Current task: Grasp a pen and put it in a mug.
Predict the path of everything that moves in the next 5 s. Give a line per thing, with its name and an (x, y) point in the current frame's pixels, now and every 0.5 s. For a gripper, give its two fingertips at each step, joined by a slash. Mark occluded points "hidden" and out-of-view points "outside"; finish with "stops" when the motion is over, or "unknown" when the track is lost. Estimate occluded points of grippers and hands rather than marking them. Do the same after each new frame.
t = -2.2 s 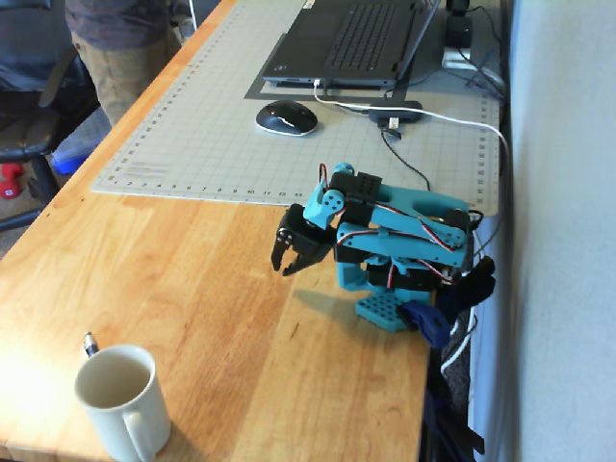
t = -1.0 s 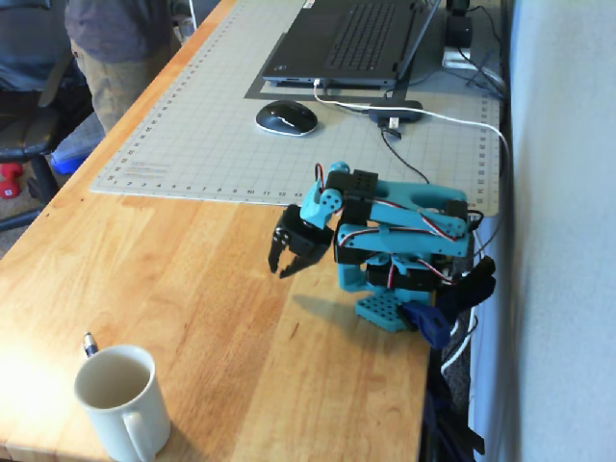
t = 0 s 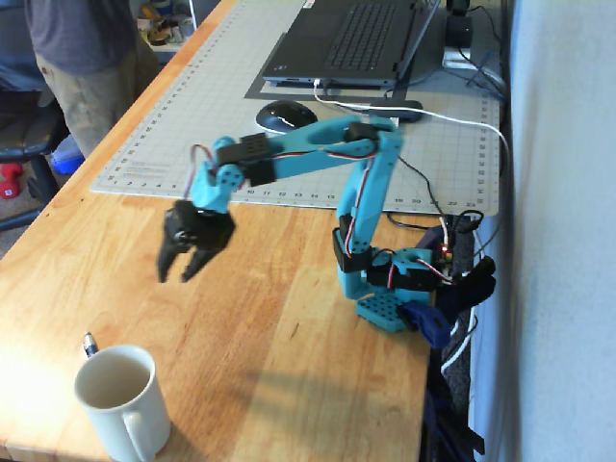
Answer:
blue pen: (100, 376) (100, 376) (100, 376) (100, 376) (100, 376) (100, 376) (100, 376) (100, 376) (100, 376) (110, 372) (125, 365)
gripper: (179, 285)/(163, 284) (129, 269)/(112, 266) (145, 295)/(101, 295) (129, 323)/(76, 328) (135, 347)/(84, 357) (128, 359)/(76, 370) (107, 361)/(55, 368) (88, 339)/(35, 339) (70, 352)/(18, 351) (79, 370)/(29, 370) (119, 353)/(68, 361)

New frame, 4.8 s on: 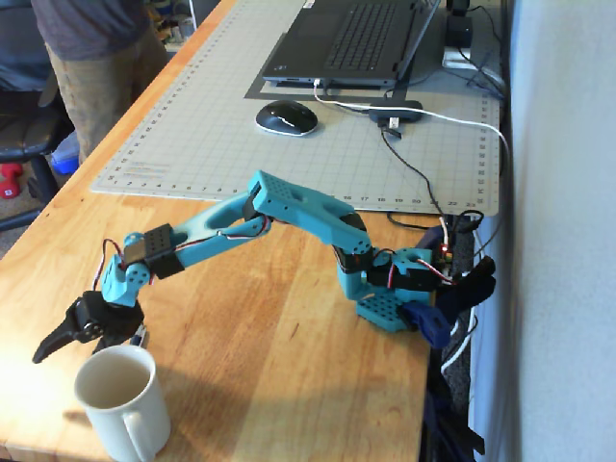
blue pen: (120, 367) (131, 363) (131, 363) (131, 363) (131, 363) (131, 363) (131, 363) (128, 363) (118, 362) (121, 363) (90, 315)
gripper: (94, 367)/(43, 370) (98, 334)/(45, 335) (105, 316)/(51, 311) (140, 315)/(97, 296) (172, 337)/(132, 321) (183, 346)/(142, 332) (165, 341)/(133, 325) (151, 342)/(130, 330) (156, 346)/(138, 336) (155, 343)/(146, 338) (122, 301)/(114, 294)

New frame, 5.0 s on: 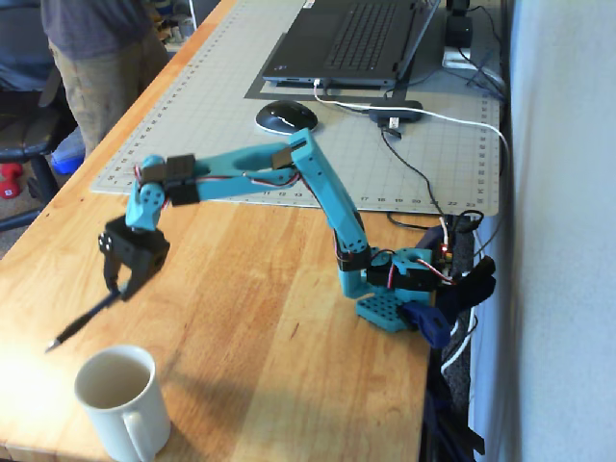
blue pen: (90, 315) (91, 283) (90, 284) (53, 256) (61, 290) (70, 333) (75, 342) (101, 390) (105, 395) stops
gripper: (122, 301)/(114, 294) (86, 247)/(75, 246) (75, 259)/(67, 262) (34, 219)/(28, 219) (33, 251)/(31, 257) (37, 307)/(39, 315) (38, 308)/(40, 316) (39, 307)/(39, 311) (54, 237)/(54, 237) (173, 224)/(173, 224) (257, 256)/(257, 256)

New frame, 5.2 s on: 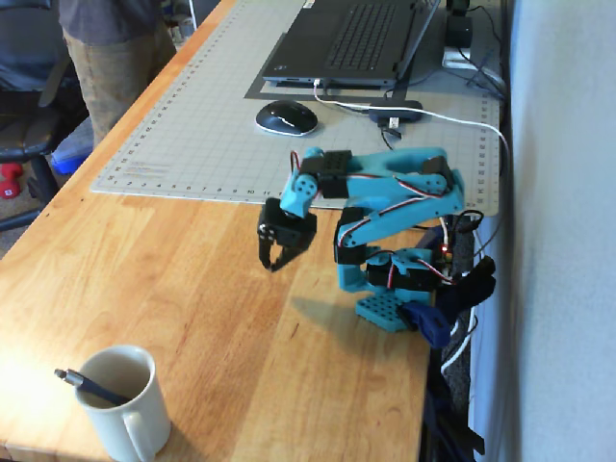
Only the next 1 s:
gripper: (269, 272)/(269, 272) (279, 282)/(279, 282) (278, 280)/(278, 280)

